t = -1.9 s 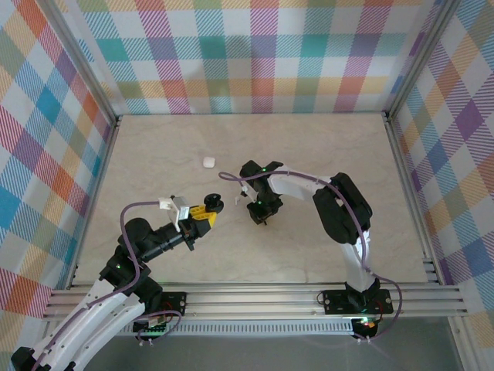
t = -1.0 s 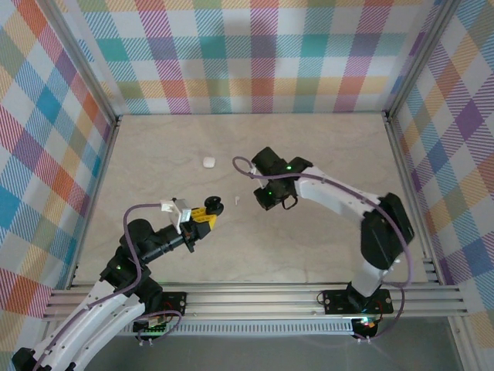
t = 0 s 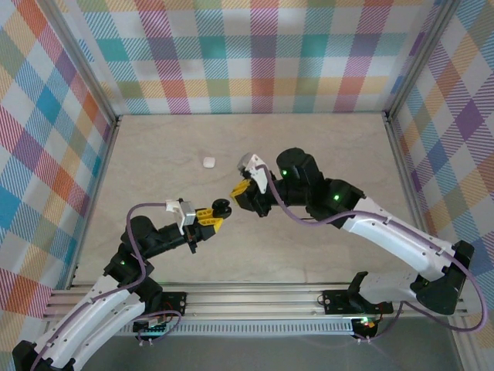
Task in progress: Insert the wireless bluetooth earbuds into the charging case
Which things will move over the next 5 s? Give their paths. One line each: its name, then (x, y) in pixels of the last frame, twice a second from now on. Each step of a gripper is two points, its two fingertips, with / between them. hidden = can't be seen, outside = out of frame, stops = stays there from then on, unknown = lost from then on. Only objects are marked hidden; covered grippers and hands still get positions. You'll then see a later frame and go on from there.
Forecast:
black earbud: (232, 196) (222, 204) (216, 209) hidden hidden hidden (221, 214) (221, 215) (222, 215) (222, 213) hidden
robot's right gripper: (232, 195)/(234, 191) (218, 209)/(219, 205) (216, 211)/(217, 206) (218, 213)/(218, 208) (218, 214)/(219, 207) (218, 219)/(221, 205) (223, 193)/(231, 175) (223, 188)/(232, 181) (219, 199)/(225, 195) (218, 203)/(223, 201) (218, 203)/(222, 201)

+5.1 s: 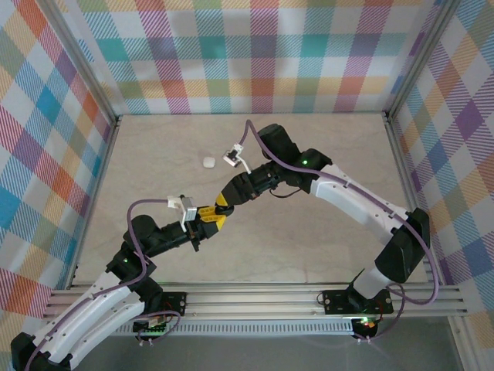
black charging case: (224, 209) (223, 206) (224, 202) (225, 198) (226, 194) (247, 177) (268, 169) (279, 172) (290, 175) stops
robot's left gripper: (223, 212)/(224, 215) (222, 210)/(223, 212) (224, 206)/(225, 208) (227, 203)/(227, 205) (228, 200)/(228, 202) (209, 187)/(222, 198) (194, 191)/(214, 198) (201, 194)/(222, 201) (209, 187)/(230, 194) (210, 159)/(229, 159) (203, 159)/(220, 156)
robot's right gripper: (218, 203)/(222, 200) (226, 202)/(229, 196) (238, 200)/(244, 190) (234, 199)/(235, 190) (231, 199)/(231, 196) (245, 182)/(246, 180) (279, 171)/(282, 172) (288, 173)/(291, 174) (289, 177)/(298, 180) (294, 175)/(304, 177) (290, 178)/(299, 180)

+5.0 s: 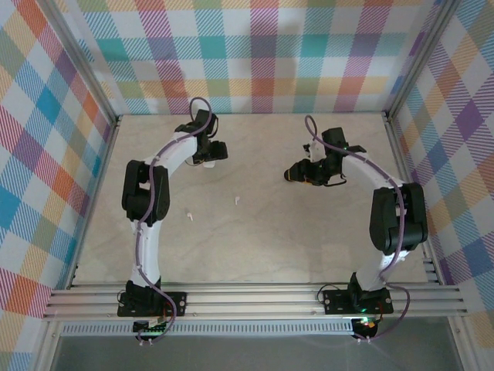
white charging case: (209, 162) (209, 162) (209, 162) hidden (239, 183) (237, 195) (239, 198) (239, 198) (239, 198) (239, 186) (239, 174)
robot's left gripper: (203, 159)/(221, 156) (201, 163)/(217, 161) (202, 165)/(214, 164) (205, 170)/(214, 170) (232, 179)/(239, 185) (234, 192)/(239, 202) (237, 195)/(241, 206) (236, 197)/(241, 208) (232, 190)/(241, 208) (212, 177)/(229, 190) (232, 175)/(238, 183)
robot's right gripper: (290, 178)/(299, 180) (289, 176)/(299, 179) (288, 175)/(298, 178) (286, 174)/(294, 178) (270, 178)/(276, 182) (255, 187)/(261, 189) (242, 196)/(247, 198) (239, 199)/(241, 200) (239, 196)/(240, 197) (245, 185)/(246, 184) (243, 174)/(243, 173)

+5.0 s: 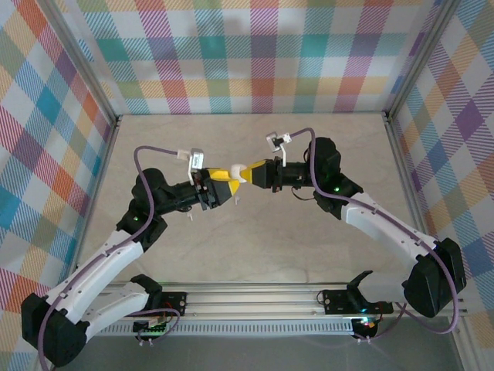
white charging case: (239, 173) (239, 173) (239, 175) (235, 183) (228, 195) (227, 200) (228, 200) (224, 204) (221, 208) (211, 213) (205, 215)
robot's left gripper: (233, 174)/(238, 182) (236, 174)/(238, 177) (237, 175)/(237, 176) (230, 183)/(232, 186) (223, 195)/(225, 198) (225, 198)/(226, 201) (225, 200)/(226, 203) (224, 204)/(225, 208) (219, 208)/(221, 211) (205, 214)/(207, 217) (201, 218)/(204, 220)
robot's right gripper: (243, 174)/(243, 172) (242, 173)/(242, 172) (243, 174)/(243, 173) (244, 177)/(247, 172) (238, 194)/(240, 183) (228, 204)/(231, 192) (232, 199)/(237, 188) (235, 188)/(243, 180) (238, 182)/(249, 175) (239, 192)/(247, 192) (244, 199)/(249, 199)

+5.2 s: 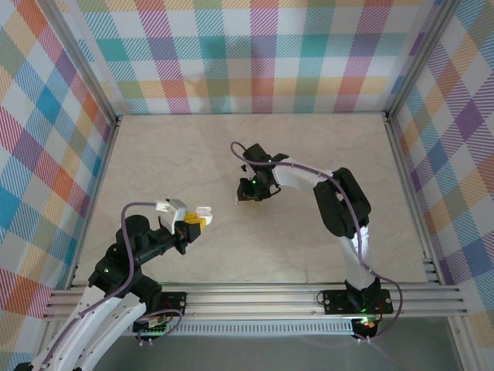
white charging case: (204, 216) (202, 217) (201, 218) (201, 218) (202, 218) (203, 217) (205, 214) (211, 212) (218, 208) (213, 208) (210, 207)
white earbud: (237, 200) (235, 200) (233, 200) (232, 199) (232, 198) (234, 195) (240, 189) (236, 186) (221, 196) (216, 202) (214, 201)
robot's left gripper: (201, 217)/(204, 219) (200, 219)/(202, 221) (199, 220)/(201, 221) (199, 220)/(202, 222) (200, 220)/(203, 222) (200, 220)/(202, 222) (203, 217)/(205, 219) (210, 214)/(212, 216) (216, 208)/(218, 211) (210, 210)/(212, 213) (206, 209)/(207, 213)
robot's right gripper: (241, 200)/(246, 200) (236, 200)/(242, 200) (232, 199)/(238, 200) (230, 197)/(234, 198) (231, 196)/(232, 196) (237, 196)/(237, 196) (242, 187)/(242, 187) (238, 180)/(238, 180) (223, 194)/(224, 194) (220, 200)/(220, 200) (219, 198)/(219, 197)

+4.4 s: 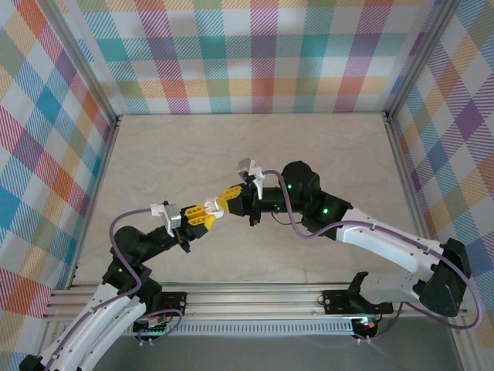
white charging case: (214, 208) (210, 207) (208, 206) (208, 205) (207, 203) (207, 201) (207, 199) (207, 199) (202, 202) (196, 207) (187, 212)
white earbud: (216, 202) (215, 202) (212, 201) (209, 202) (210, 201) (210, 200) (211, 199) (210, 199) (205, 202) (200, 206) (191, 211)
robot's left gripper: (211, 211)/(213, 214) (206, 210)/(208, 213) (206, 210)/(208, 213) (205, 207)/(207, 210) (205, 206)/(207, 209) (205, 204)/(207, 206) (206, 203)/(208, 206) (206, 200)/(207, 203) (203, 201)/(205, 204) (194, 211)/(196, 214) (173, 218)/(176, 221)
robot's right gripper: (219, 200)/(219, 200) (219, 198)/(219, 198) (214, 200)/(214, 200) (212, 200)/(212, 200) (213, 199)/(214, 199) (214, 199)/(214, 198) (213, 200)/(215, 196) (218, 197)/(221, 192) (217, 194)/(221, 187) (203, 194)/(208, 188) (205, 183)/(217, 178)

